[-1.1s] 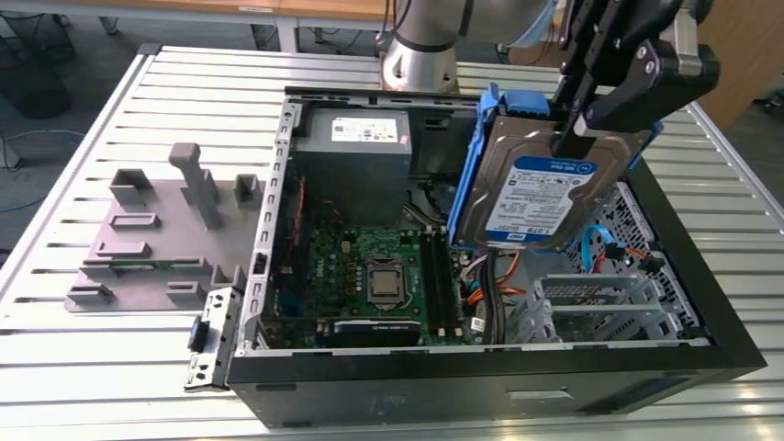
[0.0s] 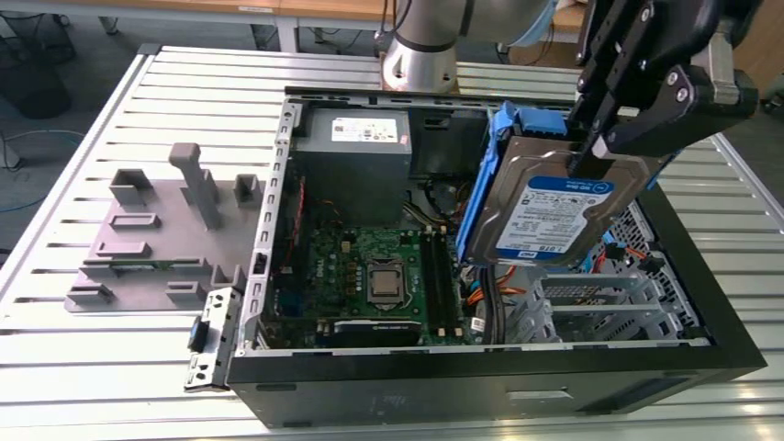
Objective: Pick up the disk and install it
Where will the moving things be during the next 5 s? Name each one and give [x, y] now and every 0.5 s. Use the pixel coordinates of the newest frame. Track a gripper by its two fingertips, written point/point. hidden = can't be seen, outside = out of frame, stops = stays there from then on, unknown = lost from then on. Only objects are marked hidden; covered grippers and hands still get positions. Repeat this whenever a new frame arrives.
hard disk in blue caddy: [562, 192] [570, 196] [578, 199] [585, 202] [594, 205] [605, 208] [617, 210] [628, 213] [632, 214] [635, 215] [638, 216]
black robot gripper: [584, 175]/[578, 157] [595, 179]/[588, 161] [606, 184]/[598, 165] [616, 188]/[608, 168] [628, 192]/[619, 172] [642, 194]/[633, 175] [656, 197]/[646, 178] [670, 200]/[660, 181] [675, 201]/[665, 182] [679, 203]/[669, 184] [684, 204]/[673, 185]

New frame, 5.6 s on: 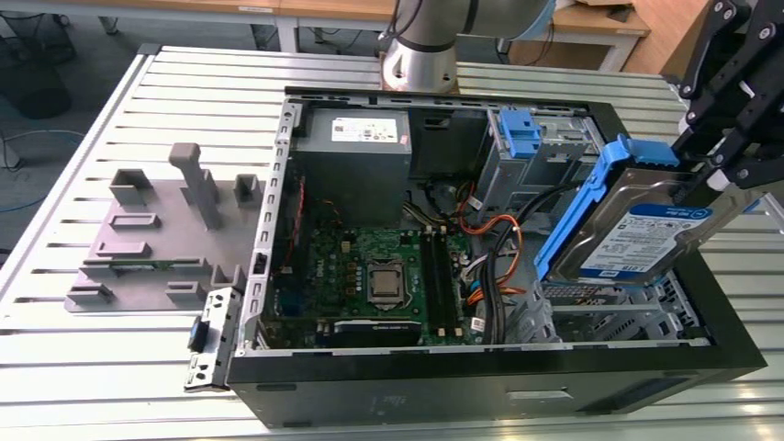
black robot gripper: [690, 206]/[679, 186] [691, 208]/[680, 189] [692, 210]/[681, 191] [693, 212]/[682, 194] [693, 213]/[682, 195] [693, 213]/[682, 195] [693, 215]/[682, 197] stops

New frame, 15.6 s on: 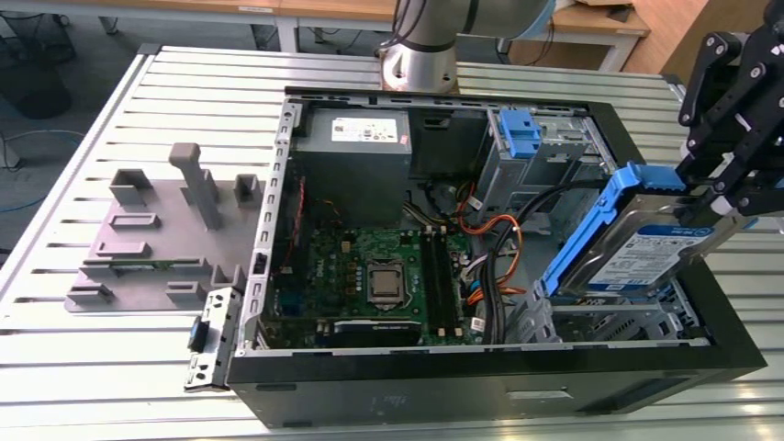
hard disk in blue caddy: [649, 234] [646, 238] [643, 241] [639, 244] [635, 249] [630, 255] [625, 261] [621, 266] [617, 271] [612, 276] [605, 285]
black robot gripper: [696, 227]/[685, 208] [692, 230]/[680, 212] [687, 234]/[676, 216] [682, 238]/[673, 219] [676, 244]/[666, 225] [669, 250]/[659, 232] [662, 257]/[652, 239] [655, 263]/[646, 245] [649, 268]/[640, 250] [643, 273]/[635, 256] [640, 275]/[630, 255]

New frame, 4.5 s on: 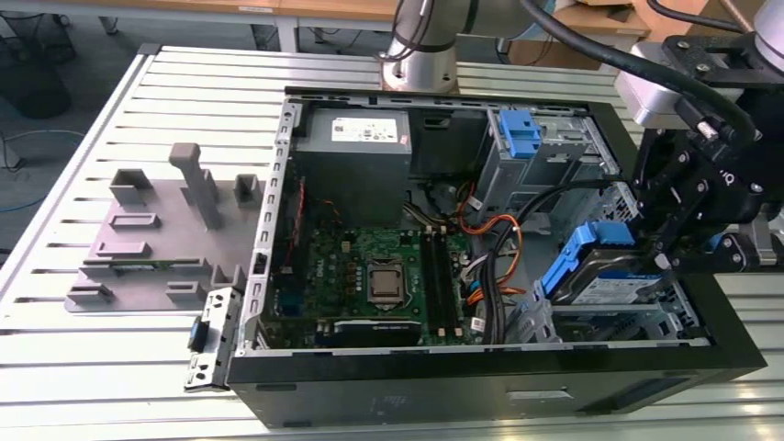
hard disk in blue caddy: [612, 276] [605, 285] [598, 294] [591, 303] [584, 312] stops
black robot gripper: [643, 273]/[635, 256] [640, 275]/[630, 255] [638, 277]/[625, 255] [635, 279]/[620, 254] [632, 281]/[615, 254] [621, 280]/[609, 255] [614, 280]/[605, 258] [611, 282]/[604, 262] [610, 283]/[603, 265] stops

